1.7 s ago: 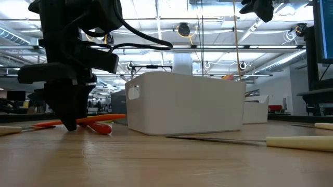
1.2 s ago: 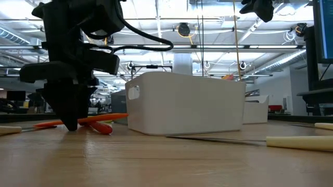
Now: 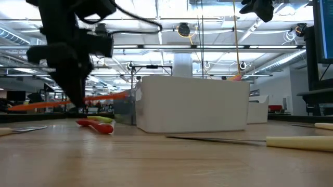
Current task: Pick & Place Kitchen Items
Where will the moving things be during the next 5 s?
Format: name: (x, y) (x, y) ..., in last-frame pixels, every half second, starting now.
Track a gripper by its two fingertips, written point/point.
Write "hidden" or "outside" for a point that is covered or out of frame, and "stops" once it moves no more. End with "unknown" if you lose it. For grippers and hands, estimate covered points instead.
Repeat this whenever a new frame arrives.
orange spatula: (68, 102) (121, 46) (167, 31) (192, 55) (196, 68) (196, 74) hidden hidden hidden hidden hidden
robot's left gripper: (81, 107)/(80, 108) (130, 38)/(131, 37) (181, 10)/(182, 9) (201, 54)/(202, 53) (201, 74)/(203, 73) (198, 76)/(205, 71) (194, 48)/(206, 34) (177, 50)/(187, 41) (166, 70)/(174, 64) (160, 74)/(167, 67) (161, 91)/(169, 87)
robot's right gripper: (240, 12)/(243, 4) (240, 12)/(243, 4) (241, 12)/(243, 3) (241, 12)/(243, 3) (240, 12)/(243, 3) (240, 12)/(243, 3) (239, 11)/(242, 3) (236, 9)/(238, 1) (236, 11)/(239, 3) (232, 14)/(234, 8) (231, 15)/(234, 8)

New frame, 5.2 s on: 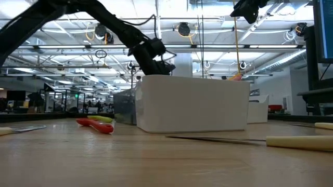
green spatula: hidden hidden hidden hidden hidden hidden hidden hidden hidden (201, 24) (211, 13)
robot's left gripper: (162, 97)/(170, 93) (158, 107)/(167, 105) (154, 115)/(163, 112) (156, 118)/(165, 115) (158, 119)/(166, 115) (161, 117)/(162, 117) (164, 110)/(164, 110) (165, 89)/(165, 88) (167, 54)/(167, 54) (184, 25)/(184, 25) (202, 4)/(202, 4)
robot's right gripper: (231, 15)/(235, 9) (231, 15)/(235, 9) (231, 15)/(235, 9) (231, 15)/(235, 9) (231, 15)/(235, 9) (231, 15)/(235, 9) (231, 15)/(235, 9) (231, 15)/(235, 9) (230, 14)/(235, 9) (224, 15)/(228, 14) (236, 14)/(234, 22)

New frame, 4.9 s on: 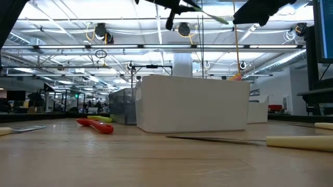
green spatula: (208, 15) (224, 7) (236, 1) (235, 2) (237, 1) (232, 2) (235, 1) (237, 1) (235, 8) (232, 26) (230, 41)
robot's left gripper: (199, 9)/(199, 9) outside outside outside outside outside outside outside outside outside (196, 21)/(201, 15)
robot's right gripper: (233, 17)/(233, 23) outside/(241, 4) outside outside outside outside outside/(231, 16) outside/(225, 16) outside/(218, 19) (223, 23)/(223, 24) (236, 62)/(236, 63)

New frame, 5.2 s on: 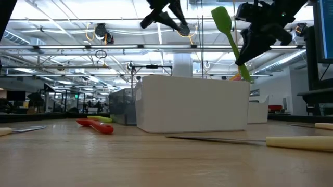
green spatula: (231, 42) (216, 34) (212, 49) (211, 45) (203, 15) (198, 8) (196, 7) (204, 12) (222, 22) (220, 41) (213, 62)
robot's left gripper: (181, 30)/(186, 25) (156, 32)/(161, 28) (143, 28)/(148, 24) (147, 22)/(152, 15) (151, 17)/(156, 9) (152, 16)/(156, 8) (152, 13)/(156, 4) (154, 11)/(158, 2) (155, 10)/(159, 1) (157, 9)/outside (158, 6)/outside
robot's right gripper: (237, 64)/(237, 64) (218, 42)/(217, 40) (211, 54)/(210, 52) (213, 53)/(211, 51) (198, 15)/(198, 13) (197, 20)/(197, 18) (191, 5)/(191, 3) (204, 20)/(203, 19) (236, 47)/(234, 47) (250, 64)/(248, 64) (239, 71)/(237, 71)

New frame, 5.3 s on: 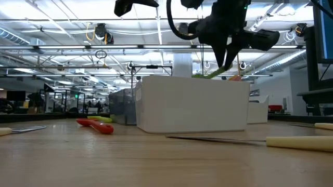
robot's left gripper: (158, 6)/outside (158, 6)/outside (156, 15)/(160, 8) (153, 29)/(158, 23) (151, 33)/(156, 28) (127, 51)/(134, 48) (108, 48)/(117, 45) (97, 58)/(109, 56) (82, 86)/(96, 86) (80, 114)/(94, 113) (87, 126)/(101, 124)
robot's right gripper: (227, 68)/(223, 66) (230, 68)/(221, 64) (229, 52)/(226, 49) (241, 31)/(241, 30) (258, 28)/(258, 28) (253, 30)/(253, 30) (254, 29)/(254, 29) stops

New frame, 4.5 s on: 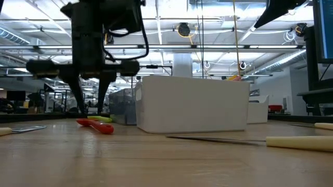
red spoon: (95, 125) (95, 125) (96, 125) (93, 126) (96, 86) (120, 60) (144, 34) (157, 18) (155, 18) (160, 15) (163, 15)
robot's left gripper: (80, 114)/(94, 113) (87, 126)/(101, 124) (85, 139)/(98, 137) (82, 129)/(83, 128) (96, 90)/(97, 90) (128, 53)/(129, 52) (161, 24)/(161, 23) (159, 19)/(159, 18) (156, 17)/(157, 16) (159, 12)/(159, 11) (165, 13)/(165, 12)
robot's right gripper: (255, 27)/(255, 27) (255, 27)/(255, 27) (254, 27)/(254, 27) (253, 25)/(252, 25) (249, 21)/(249, 21) (246, 18)/(246, 18) (244, 16)/(244, 16) outside/(206, 2) (178, 3)/(181, 11) (169, 10)/(173, 20) (170, 15)/(176, 24)

